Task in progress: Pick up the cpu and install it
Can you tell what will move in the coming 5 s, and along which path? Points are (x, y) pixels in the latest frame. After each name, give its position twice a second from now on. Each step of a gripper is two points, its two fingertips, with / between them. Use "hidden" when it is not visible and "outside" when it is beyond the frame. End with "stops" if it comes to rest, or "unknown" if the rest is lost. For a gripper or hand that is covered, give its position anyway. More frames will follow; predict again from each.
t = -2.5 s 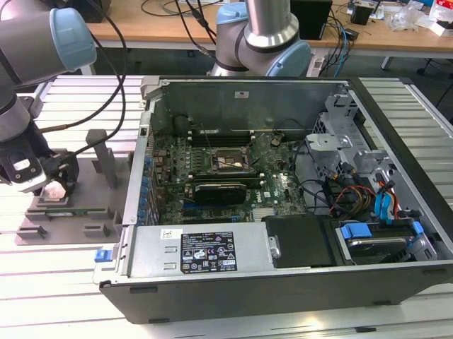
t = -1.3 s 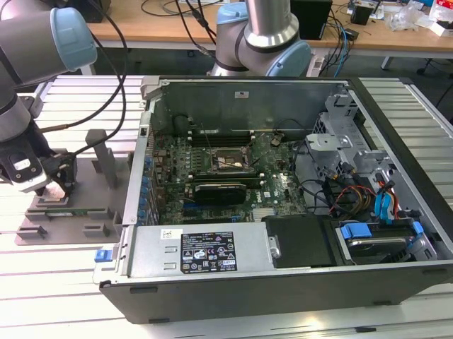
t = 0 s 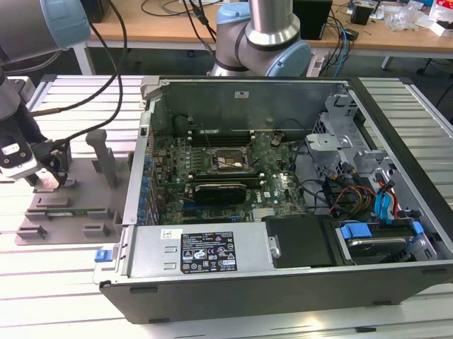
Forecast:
square silver CPU: (47, 182) (47, 182) (44, 178) (40, 173) (35, 165) (30, 157) (24, 149) (19, 141) (14, 132) (10, 123) (5, 114)
gripper: (66, 183)/(42, 184) (66, 183)/(42, 184) (64, 179)/(40, 181) (61, 174)/(36, 176) (56, 167)/(30, 168) (52, 160)/(25, 161) (48, 153)/(20, 155) (43, 145)/(15, 146) (37, 135)/(7, 136) (31, 126)/(1, 127) (27, 120)/outside

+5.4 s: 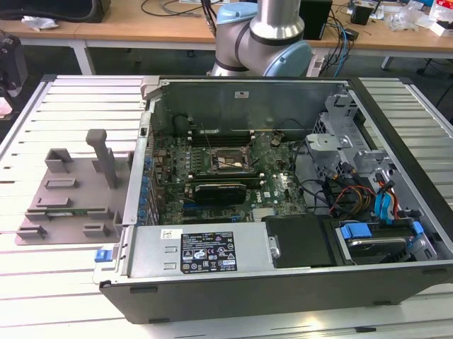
square silver CPU: (1, 107) (15, 108) (29, 108) (42, 108) (55, 108) (67, 108) (81, 108) (93, 108) (105, 107) (120, 107) (135, 107)
gripper: (23, 113)/outside (32, 113)/(0, 114) (52, 113)/(20, 114) (64, 113)/(33, 114) (77, 112)/(46, 113) (90, 112)/(59, 113) (103, 112)/(73, 113) (113, 112)/(82, 113) (124, 112)/(94, 113) (134, 112)/(104, 113) (146, 112)/(116, 113)

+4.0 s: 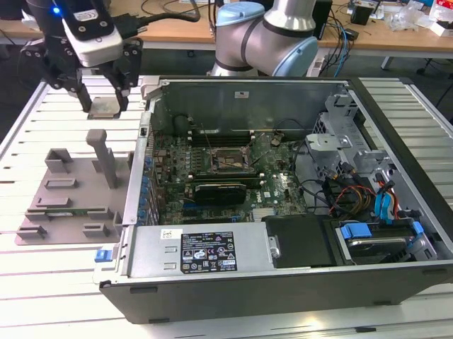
square silver CPU: (105, 107) (120, 107) (135, 107) (151, 107) (164, 107) (177, 107) (190, 107) (205, 107) (221, 107) (224, 110) (224, 114)
gripper: (124, 112)/(94, 113) (134, 112)/(104, 113) (146, 112)/(116, 113) (163, 111)/(134, 112) (180, 111)/(150, 112) (192, 111)/(163, 112) (207, 111)/(179, 112) (227, 111)/(199, 112) (238, 110)/(210, 112) (238, 113)/(210, 114) (237, 118)/(210, 119)

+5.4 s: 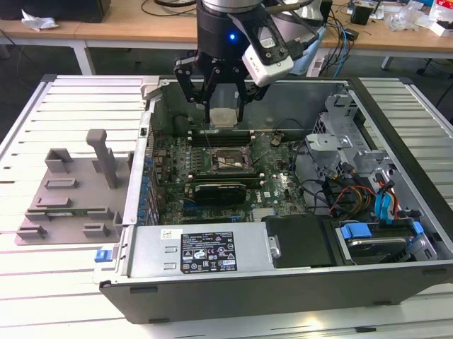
square silver CPU: (224, 118) (223, 121) (223, 124) (223, 127) (222, 130) (222, 131) (222, 131) (224, 132) (225, 132) stops
gripper: (237, 121)/(210, 122) (236, 123)/(210, 124) (236, 126)/(210, 127) (236, 129)/(210, 130) (235, 132)/(210, 133) (235, 132)/(210, 133) (234, 134)/(210, 135) (234, 134)/(211, 135) (235, 133)/(212, 134) (238, 135)/(215, 136) (237, 136)/(215, 137)

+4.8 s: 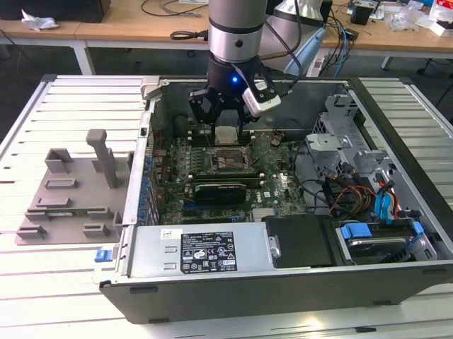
gripper: (237, 136)/(215, 137) (237, 136)/(215, 137) (237, 136)/(215, 137) (237, 137)/(215, 137) (238, 138)/(216, 136) (238, 139)/(216, 135) (238, 140)/(217, 134) (239, 141)/(218, 134) (238, 142)/(219, 133) stops

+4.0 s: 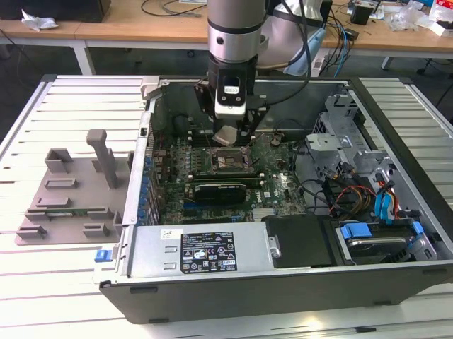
gripper: (238, 142)/(219, 133) (238, 143)/(221, 133) (238, 145)/(222, 132) (237, 145)/(224, 132) (236, 147)/(226, 132) (234, 148)/(227, 133) (233, 149)/(229, 133) stops

